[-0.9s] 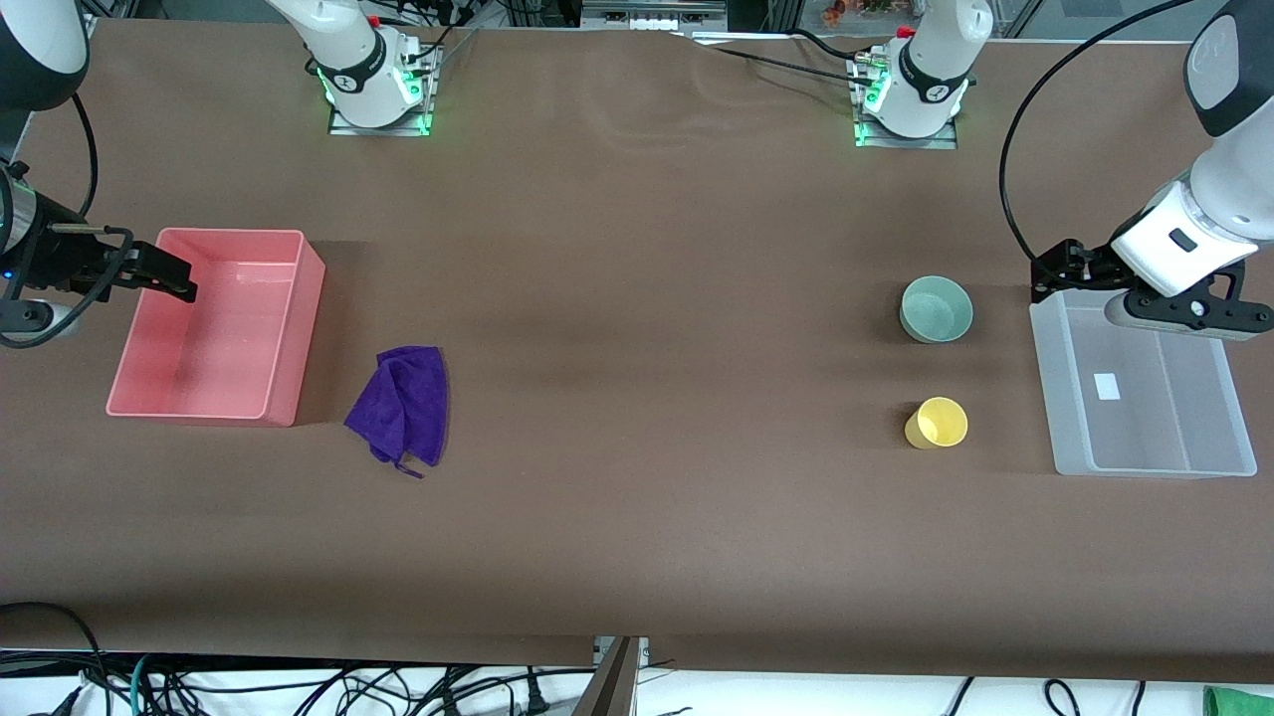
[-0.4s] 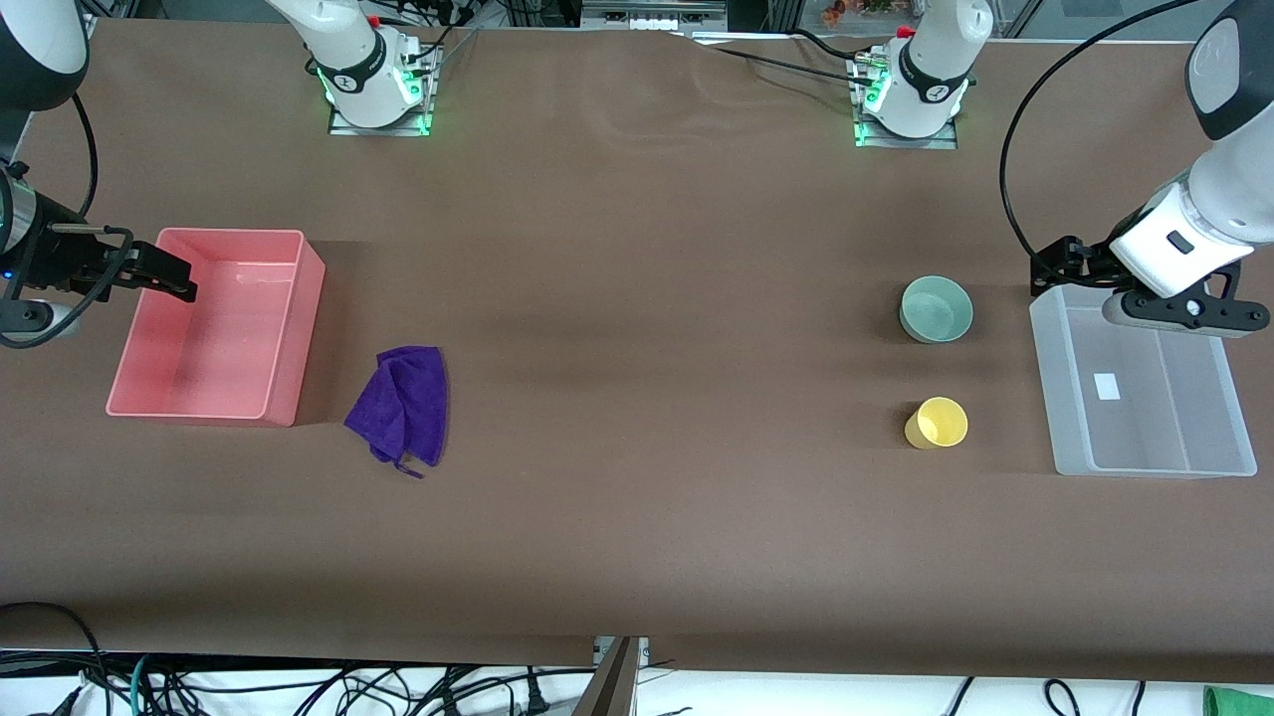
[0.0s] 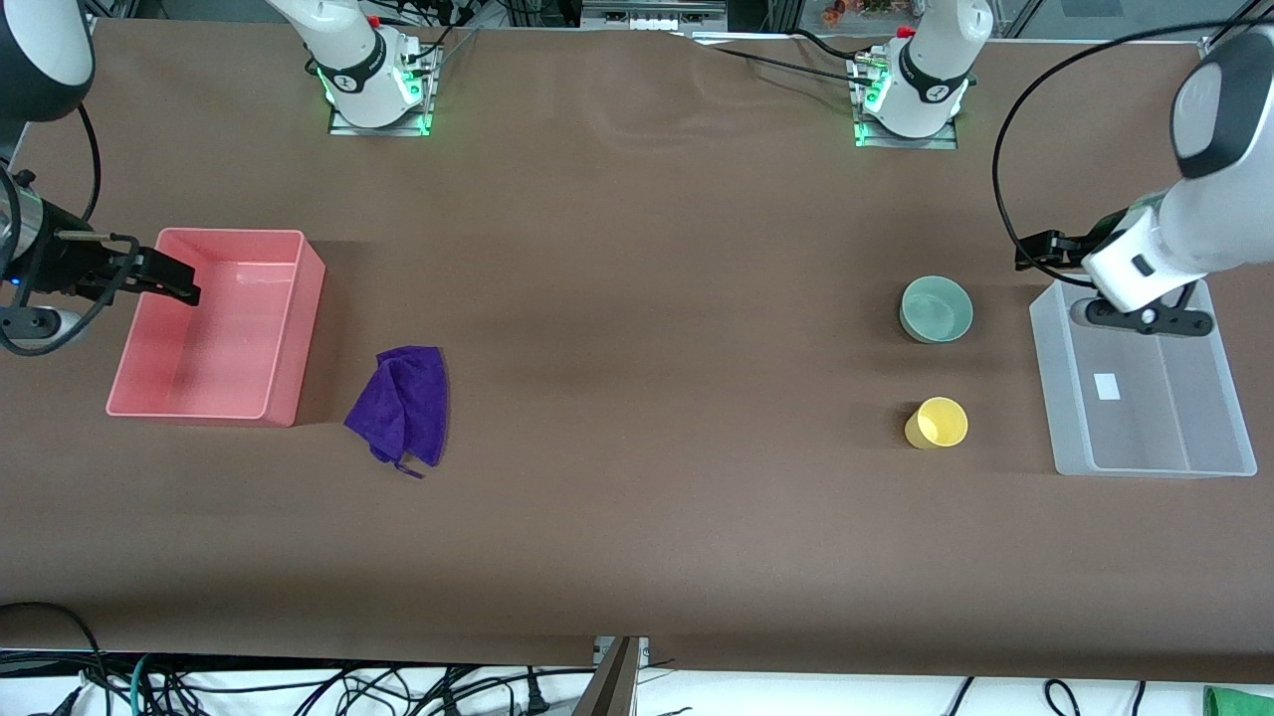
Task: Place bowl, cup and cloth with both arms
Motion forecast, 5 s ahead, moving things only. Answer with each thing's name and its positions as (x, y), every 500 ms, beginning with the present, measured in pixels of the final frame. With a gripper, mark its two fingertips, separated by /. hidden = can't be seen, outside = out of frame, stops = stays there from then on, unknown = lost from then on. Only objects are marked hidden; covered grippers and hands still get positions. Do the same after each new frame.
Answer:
green bowl: (936, 308) (936, 308) (936, 308) (941, 314) (1004, 314) (1109, 333) (1103, 360) (1103, 360) (1103, 360) hidden (1103, 360)
yellow cup: (938, 422) (938, 422) (938, 422) (938, 422) (938, 422) (938, 422) (938, 422) (938, 422) (940, 422) (948, 423) (1035, 395)
purple cloth: (400, 406) (400, 406) (400, 406) (400, 406) (395, 401) (336, 378) (188, 315) (227, 328) (247, 334) stops
robot's left gripper: (1021, 263)/(1090, 272) (978, 300)/(1028, 326) (940, 315)/(975, 346) (953, 335)/(959, 342) (1034, 337)/(1035, 339) (1148, 365)/(1149, 366) (1126, 377)/(1143, 393) (1082, 380)/(1135, 415) (951, 411)/(999, 419) (950, 430)/(958, 431) (1045, 403)/(1047, 404)
robot's right gripper: (116, 297)/(194, 297) (200, 342)/(269, 339) (329, 403)/(385, 395) (375, 410)/(426, 400) (396, 406)/(416, 403) (325, 369)/(329, 368) (153, 310)/(158, 309) (176, 305)/(196, 302) (146, 329)/(213, 311) (146, 306)/(222, 289) (107, 286)/(191, 273)

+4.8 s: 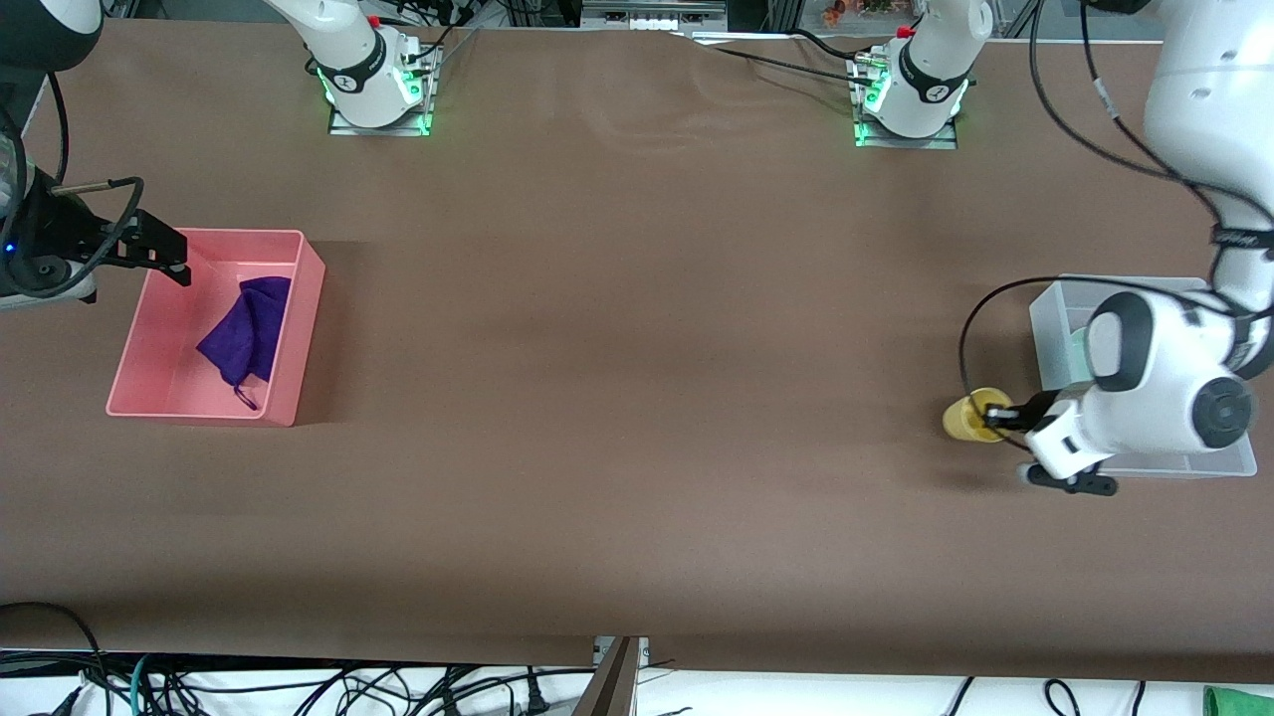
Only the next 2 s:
yellow cup: (977, 416) (1151, 353) (1124, 358) hidden (1111, 360)
robot's left gripper: (988, 419)/(990, 419) (1161, 364)/(1163, 366) (1134, 350)/(1163, 368) (1088, 332)/(1151, 358) (991, 325)/(1062, 341)
robot's right gripper: (99, 295)/(185, 280) (125, 276)/(207, 267) stops

